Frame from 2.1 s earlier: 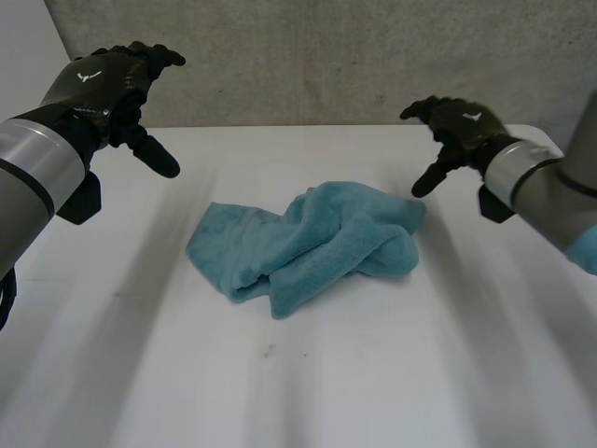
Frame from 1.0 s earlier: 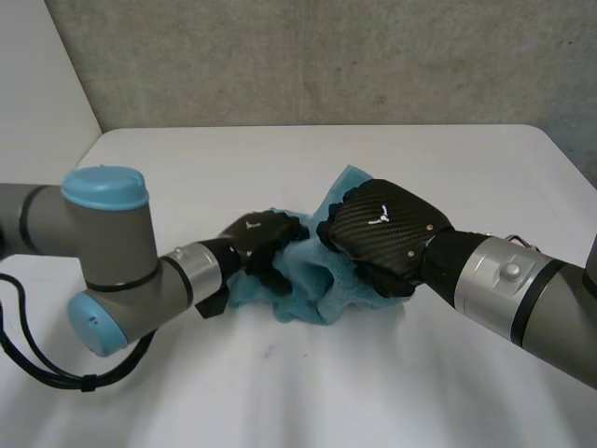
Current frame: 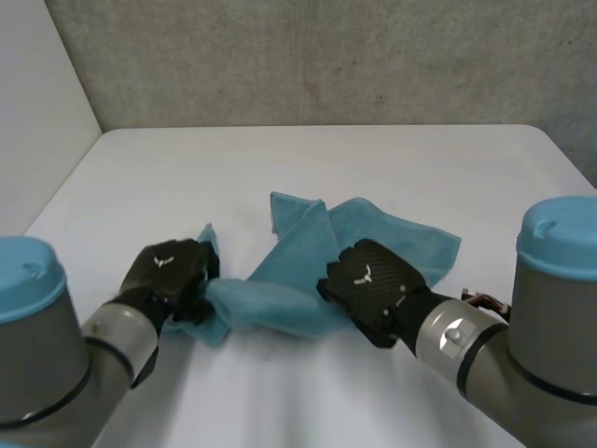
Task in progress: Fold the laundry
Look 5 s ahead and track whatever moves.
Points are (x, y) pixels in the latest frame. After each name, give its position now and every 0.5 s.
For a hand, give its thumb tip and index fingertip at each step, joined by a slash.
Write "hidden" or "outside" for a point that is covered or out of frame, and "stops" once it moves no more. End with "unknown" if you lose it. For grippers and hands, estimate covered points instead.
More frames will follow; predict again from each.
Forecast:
teal towel: (314, 271) (304, 280) (294, 289) (289, 289) (293, 280) (297, 270) (303, 174) (305, 139) (300, 226) (296, 229) (291, 231)
left robot hand: (204, 311)/(214, 271) (193, 291)/(210, 248) (182, 271)/(206, 226) (171, 252)/(198, 203) (163, 240)/(185, 193) (155, 227)/(171, 183) (134, 161)/(142, 120) (130, 171)/(136, 130) (137, 261)/(147, 219) (116, 246)/(122, 205) (115, 268)/(123, 222)
right robot hand: (366, 329)/(324, 289) (396, 317)/(356, 267) (426, 306)/(388, 246) (444, 294)/(406, 234) (452, 265)/(416, 216) (460, 237)/(426, 198) (451, 166)/(422, 122) (434, 175)/(410, 121) (449, 280)/(429, 225) (481, 279)/(464, 229) (475, 268)/(461, 229)

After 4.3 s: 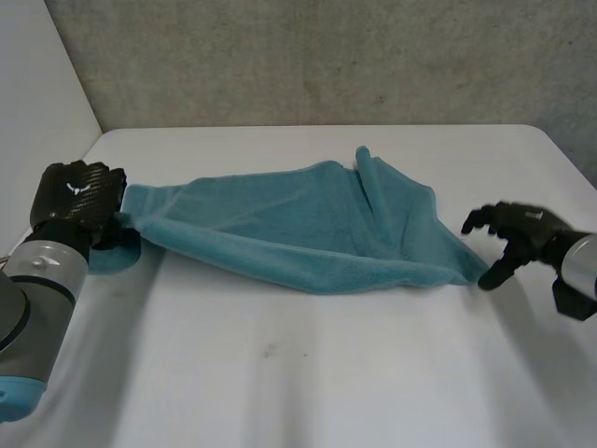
teal towel: (298, 229) (293, 231) (287, 232) (282, 234) (282, 233) (297, 230) (308, 147) (307, 112) (310, 216) (319, 270) (322, 249)
left robot hand: (116, 237)/(122, 198) (115, 259)/(123, 215) (115, 281)/(123, 232) (115, 302)/(123, 249) (109, 296)/(117, 260) (70, 227)/(79, 199) (48, 91)/(58, 77) (86, 80)/(94, 65) (116, 248)/(130, 208) (96, 303)/(118, 257) (147, 217)/(162, 177)
right robot hand: (484, 284)/(465, 230) (478, 272)/(462, 229) (471, 261)/(459, 229) (465, 249)/(455, 229) (473, 241)/(463, 221) (530, 190)/(515, 166) (567, 79)/(551, 65) (524, 89)/(506, 72) (492, 264)/(459, 223) (535, 308)/(493, 269) (476, 222)/(451, 187)

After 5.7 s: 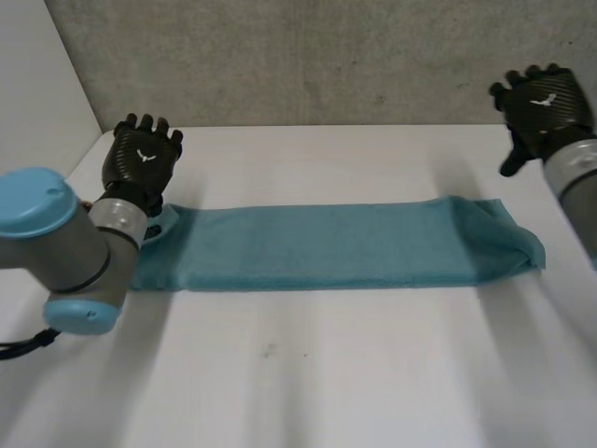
teal towel: (331, 245) (331, 245) (352, 246) (404, 253) (363, 249) (368, 250) (372, 251) (361, 251) (342, 252) (334, 252) (334, 252)
left robot hand: (154, 213)/(177, 135) (173, 258)/(183, 167) (174, 273)/(185, 184) (173, 271)/(184, 183) (191, 262)/(206, 177) (262, 259)/(284, 188) (217, 230)/(231, 159) (183, 230)/(194, 154) (156, 248)/(167, 166) (206, 266)/(224, 182) (278, 266)/(300, 187)
right robot hand: (506, 171)/(494, 90) (528, 281)/(508, 231) (544, 254)/(533, 227) outside (429, 157)/(411, 120) (506, 182)/(485, 140) (542, 196)/(522, 152) (461, 220)/(436, 178) (302, 249)/(268, 213) (322, 273)/(290, 223) (436, 293)/(414, 227)

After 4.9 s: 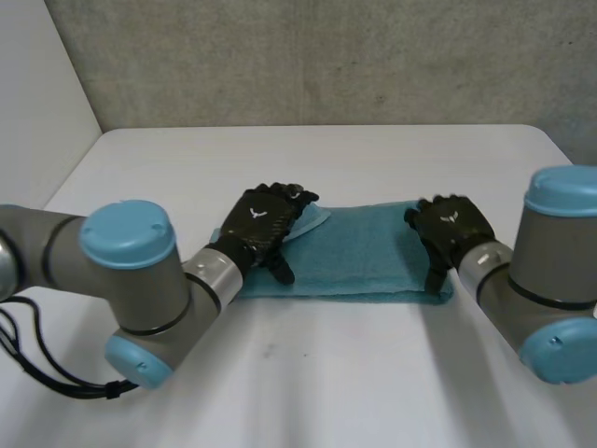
teal towel: (334, 252) (334, 252) (334, 252) (334, 252) (353, 253) (372, 255) (345, 259) (345, 259) (342, 258) (329, 263) (326, 264)
left robot hand: (288, 279)/(314, 197) (239, 240)/(253, 163) (239, 245)/(256, 166) (249, 247)/(268, 173) (204, 238)/(218, 162) (219, 235)/(234, 148) (263, 214)/(278, 120) (271, 232)/(285, 141) (256, 250)/(269, 157) (236, 238)/(245, 147) (288, 248)/(298, 166)
right robot hand: (432, 288)/(409, 217) (469, 287)/(451, 234) (484, 278)/(468, 227) (449, 297)/(436, 250) (473, 274)/(460, 241) (463, 242)/(446, 200) (348, 245)/(320, 168) (367, 240)/(354, 178) (351, 238)/(341, 215) (305, 282)/(278, 221) (354, 246)/(342, 173)

